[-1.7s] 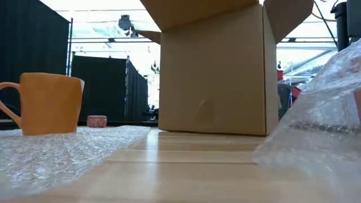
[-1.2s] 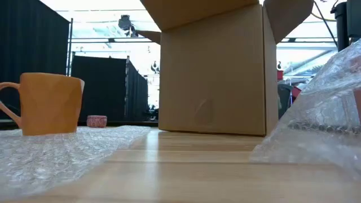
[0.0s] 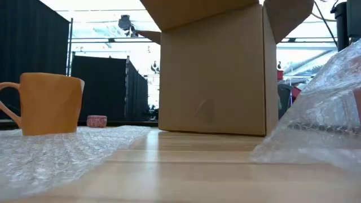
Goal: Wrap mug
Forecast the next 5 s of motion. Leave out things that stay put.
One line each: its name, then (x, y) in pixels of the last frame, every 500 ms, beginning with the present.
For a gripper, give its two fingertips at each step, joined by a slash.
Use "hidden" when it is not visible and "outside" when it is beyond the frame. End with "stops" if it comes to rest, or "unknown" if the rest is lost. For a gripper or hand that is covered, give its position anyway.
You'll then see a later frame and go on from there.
clear bubble wrap sheet: (326, 116) (326, 116) (326, 116) (326, 115) (326, 115) (326, 115) (326, 117) (326, 114) (326, 111) (325, 103) (324, 96)

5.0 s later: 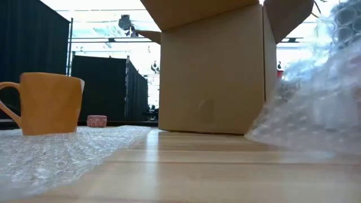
clear bubble wrap sheet: (324, 96) (324, 95) (321, 91) (319, 88) (318, 88) (318, 88) (318, 88) (323, 93) (328, 96) (329, 98) (328, 101)

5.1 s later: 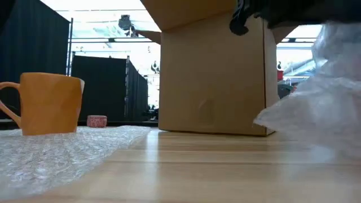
clear bubble wrap sheet: (327, 101) (324, 104) (323, 101) (322, 96) (320, 95) (319, 96) stops
left gripper: outside (329, 74)/(345, 50) (342, 68)/(350, 47) outside outside outside outside outside outside outside outside

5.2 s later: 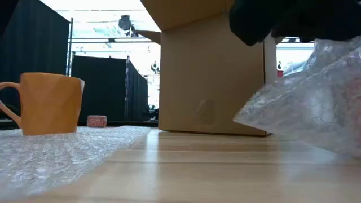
clear bubble wrap sheet: (318, 99) (318, 98) (318, 99) (318, 103) (317, 109) (317, 109) (318, 108) (318, 102) stops

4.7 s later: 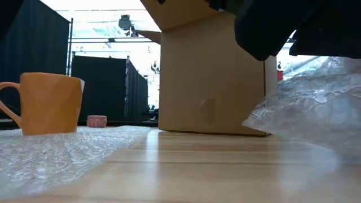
clear bubble wrap sheet: (320, 106) (319, 104) (319, 102) (319, 101) (321, 101) (322, 101) (320, 105) (318, 107) (318, 108) (318, 106) (319, 98)

